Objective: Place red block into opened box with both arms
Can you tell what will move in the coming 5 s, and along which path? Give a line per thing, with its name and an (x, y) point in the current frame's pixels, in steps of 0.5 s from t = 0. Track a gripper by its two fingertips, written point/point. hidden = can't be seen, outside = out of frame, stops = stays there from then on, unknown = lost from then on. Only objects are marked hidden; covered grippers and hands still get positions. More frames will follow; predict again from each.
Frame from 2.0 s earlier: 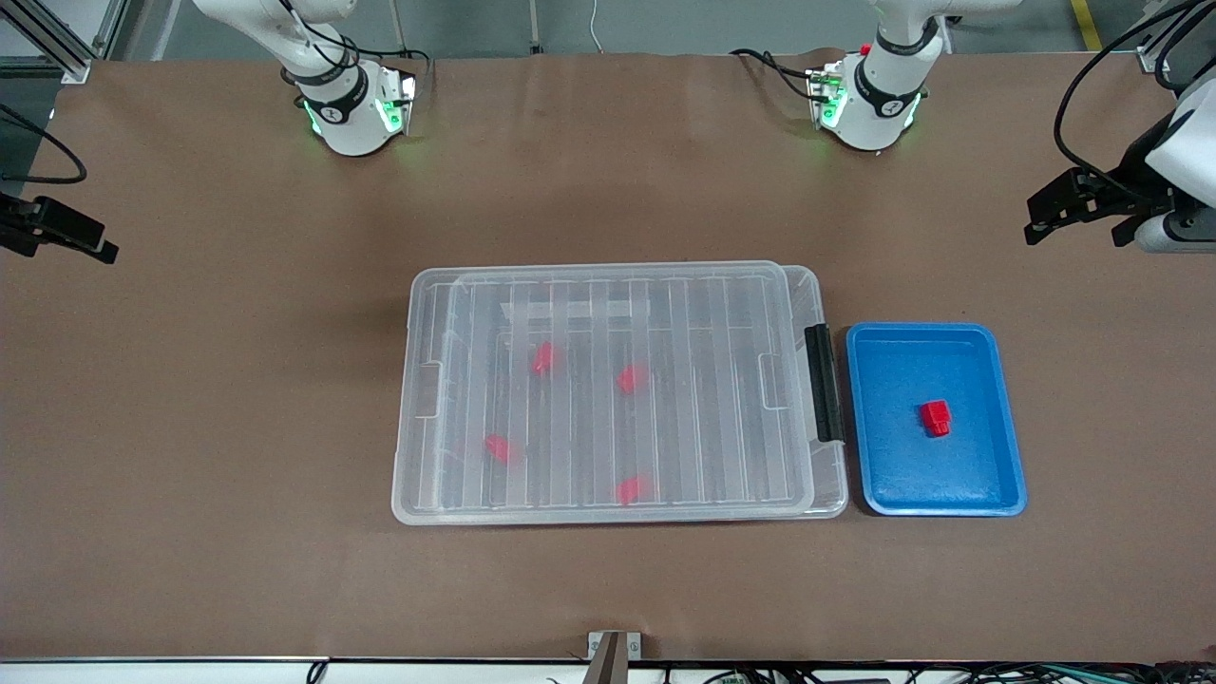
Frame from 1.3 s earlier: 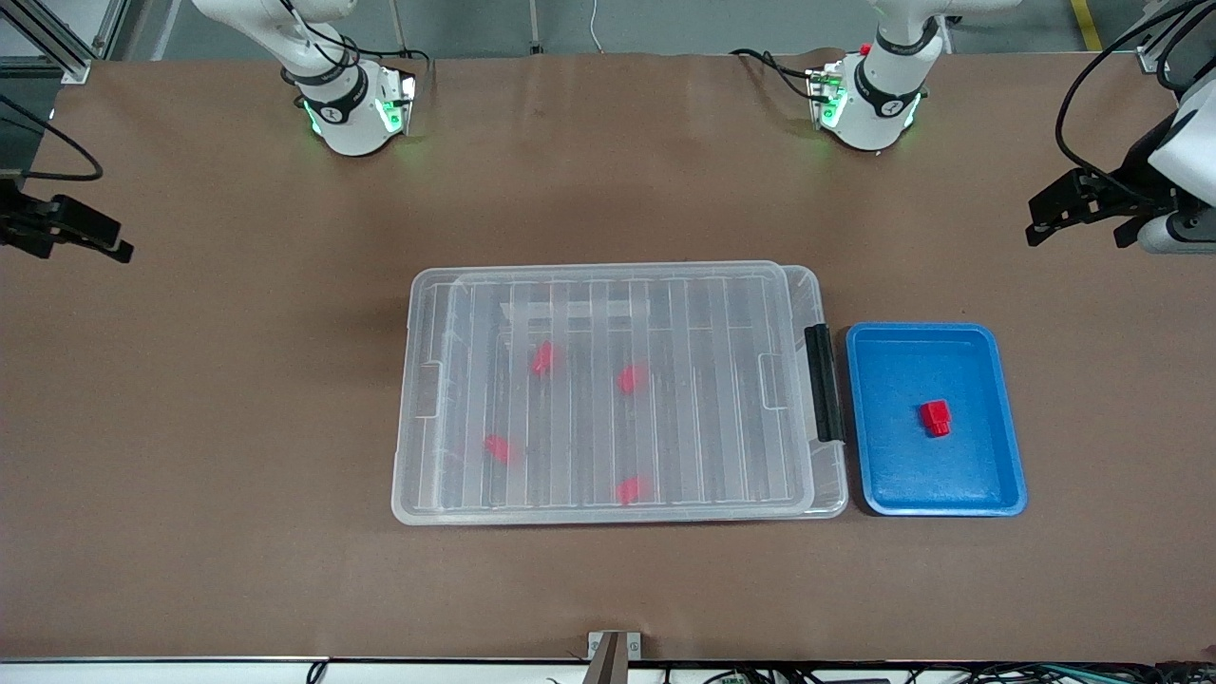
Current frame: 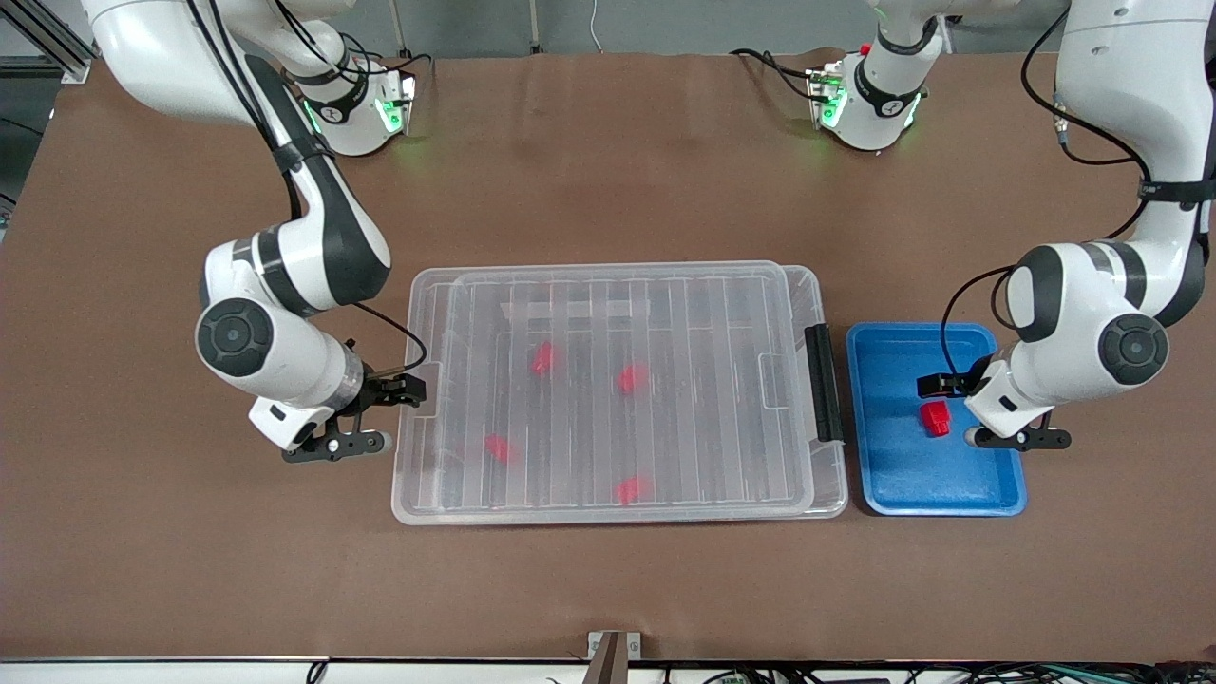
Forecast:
red block: (935, 418) (935, 418) (935, 418) (935, 421) (968, 425) (924, 404) (790, 376) hidden hidden hidden hidden
clear plastic box lid: (604, 393) (590, 395) (561, 395) (516, 397) (503, 397) stops
robot's left gripper: (923, 393)/(978, 394) (908, 405)/(959, 405) (907, 407)/(955, 406) (917, 412)/(944, 411) (946, 419)/(966, 419) (916, 395)/(939, 398) (777, 359)/(799, 363) (732, 378)/(752, 381) (721, 399)/(739, 402) (723, 407)/(741, 409) (729, 406)/(748, 407)
robot's right gripper: (356, 408)/(414, 400) (341, 414)/(400, 406) (311, 419)/(371, 411) (271, 423)/(331, 411) (256, 426)/(317, 413) (230, 419)/(297, 412) (97, 294)/(172, 307) (59, 253)/(133, 267) (60, 253)/(135, 267) (39, 255)/(116, 263) (27, 254)/(105, 262)

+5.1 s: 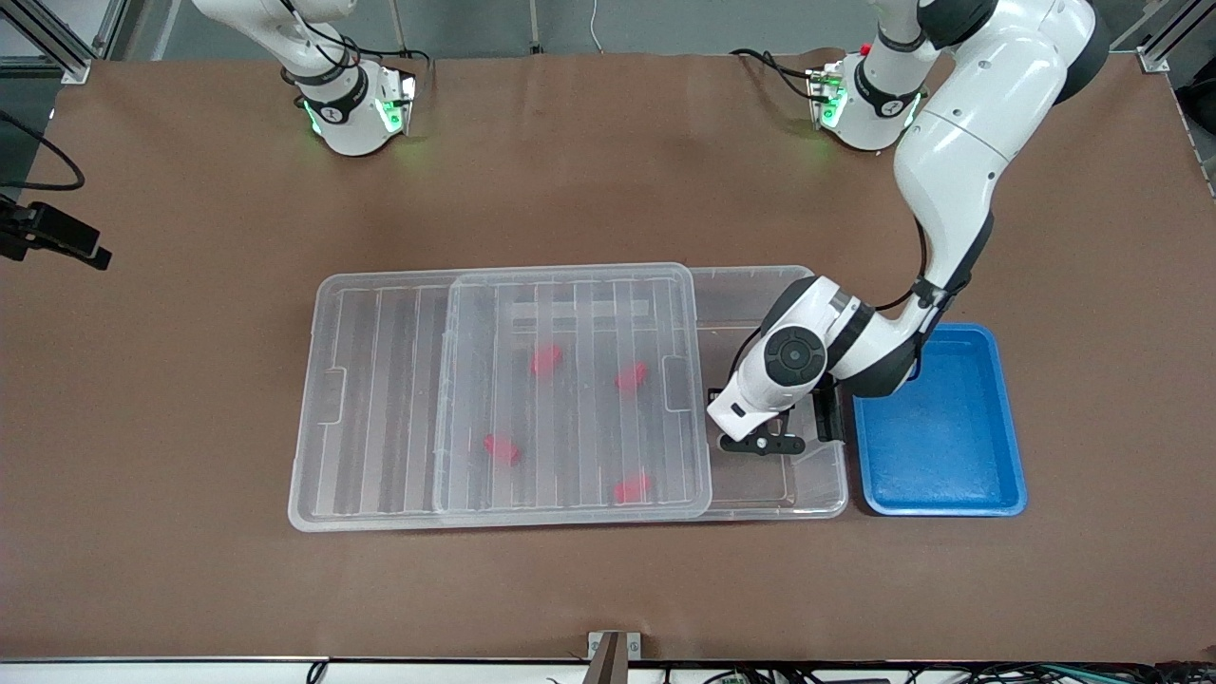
clear plastic box lid: (502, 397) (502, 397) (502, 397) (502, 397) (502, 397) (503, 397) (519, 397) (571, 395) (604, 393) stops
robot's left gripper: (729, 408)/(750, 409) (734, 409)/(786, 409) (747, 397)/(807, 395) (840, 369)/(909, 359) (989, 331)/(1066, 324) (1083, 283)/(1166, 280) (1083, 252)/(1168, 253) stops
robot's right gripper: (27, 254)/(105, 262) (29, 253)/(106, 261) (30, 253)/(107, 260) (48, 260)/(108, 263) (161, 358)/(163, 358) (274, 386)/(275, 386) (318, 387)/(318, 387) (381, 389)/(381, 388) (410, 390)/(410, 390) (353, 394)/(375, 391) (91, 295)/(163, 300)

